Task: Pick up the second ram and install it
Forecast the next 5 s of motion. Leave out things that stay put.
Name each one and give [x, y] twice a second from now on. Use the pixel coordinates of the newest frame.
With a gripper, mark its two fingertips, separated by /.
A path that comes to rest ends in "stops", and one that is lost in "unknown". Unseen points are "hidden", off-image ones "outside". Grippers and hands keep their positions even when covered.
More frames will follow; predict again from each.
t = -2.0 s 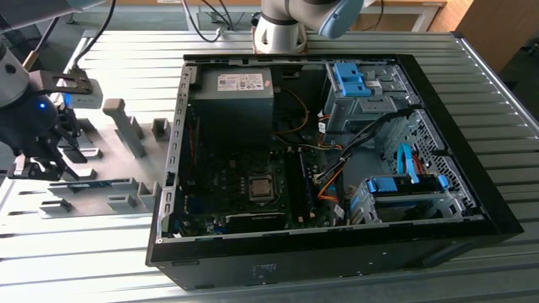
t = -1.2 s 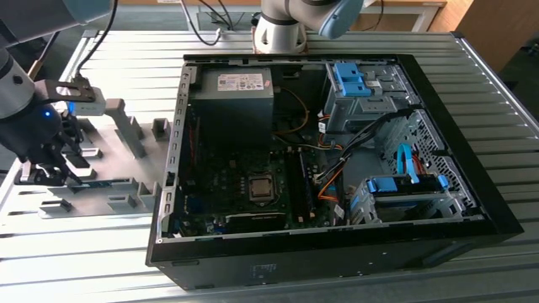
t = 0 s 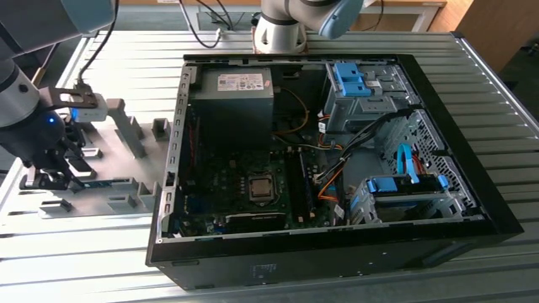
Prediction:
gripper: [85, 173]/[78, 190] [86, 176]/[81, 192] [87, 179]/[83, 191] [88, 181]/[84, 191] [88, 183]/[85, 190] stops

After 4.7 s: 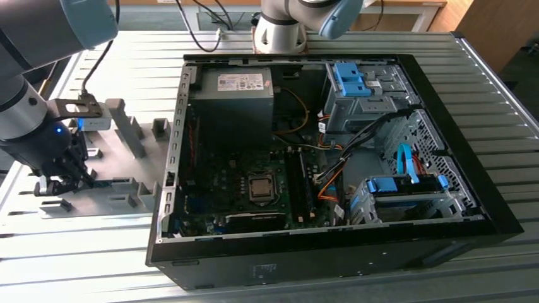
green RAM stick: [91, 185] [89, 184] [87, 182] [86, 181] [85, 180] stops

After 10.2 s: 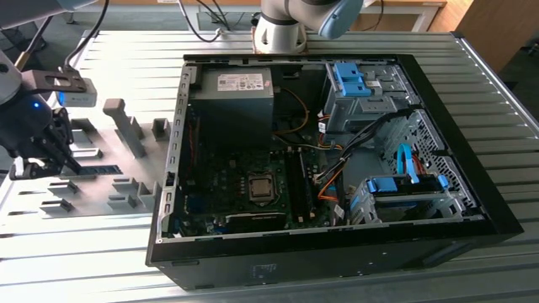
green RAM stick: [75, 171] [74, 170] [73, 169] [72, 168] [72, 168] [71, 167] [70, 167] [69, 166] stops

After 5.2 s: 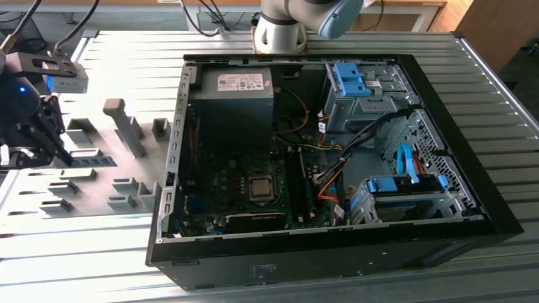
green RAM stick: [67, 162] [65, 161] [65, 160] [64, 160] [63, 159] [62, 158] [61, 157] [60, 156] [59, 155] stops
gripper: [66, 165]/[65, 167] [65, 164]/[64, 167] [64, 164]/[64, 166] [64, 163]/[63, 165] [63, 163]/[63, 165] [61, 161]/[61, 163] [61, 160]/[60, 162] [60, 159]/[59, 161] stops

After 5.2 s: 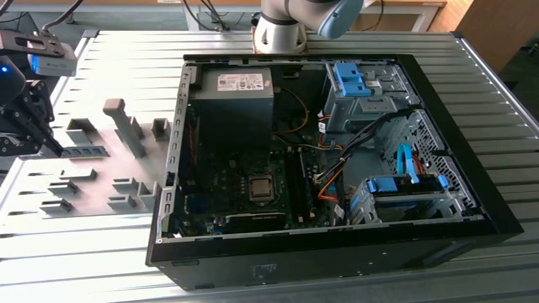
green RAM stick: [56, 153] [56, 152] [55, 152] [54, 151] [50, 146] [43, 140] [36, 135] [30, 128] [24, 122] [18, 116] [12, 110]
gripper: [57, 156]/[56, 158] [56, 155]/[55, 157] [56, 155]/[55, 157] [54, 153]/[53, 155] [51, 149]/[50, 152] [45, 144]/[44, 146] [40, 138]/[39, 141] [34, 133]/[33, 135] [29, 127]/[27, 129] [22, 121]/[21, 123] [16, 114]/[14, 116]

